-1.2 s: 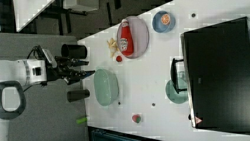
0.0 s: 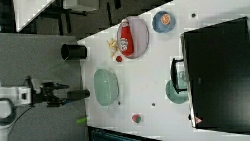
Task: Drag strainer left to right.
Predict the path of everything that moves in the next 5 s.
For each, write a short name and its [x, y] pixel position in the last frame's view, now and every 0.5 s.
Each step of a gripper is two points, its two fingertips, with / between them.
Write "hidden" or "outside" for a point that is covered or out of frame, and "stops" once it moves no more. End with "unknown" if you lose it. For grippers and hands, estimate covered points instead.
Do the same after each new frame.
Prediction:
green oval strainer: [106, 87] [106, 87] [106, 87] [106, 87] [106, 87] [110, 86] [117, 85] [126, 86] [134, 83] [143, 80] [147, 80]
black two-finger gripper: [70, 86]/[75, 100] [82, 84]/[84, 98] [92, 83]/[93, 97] [100, 81]/[102, 96] [108, 80]/[111, 95] [113, 77]/[115, 93] [120, 76]/[121, 93] [130, 78]/[131, 96] [140, 75]/[141, 93] [150, 71]/[151, 91] [151, 70]/[153, 88]

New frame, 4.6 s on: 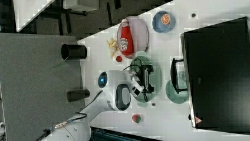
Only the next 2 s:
green oval strainer: [145, 79] [148, 80] [151, 81] stops
black two-finger gripper: [153, 70]/[154, 90] [150, 70]/[152, 88] [143, 69]/[148, 86] [95, 70]/[100, 92] [71, 70]/[76, 95]

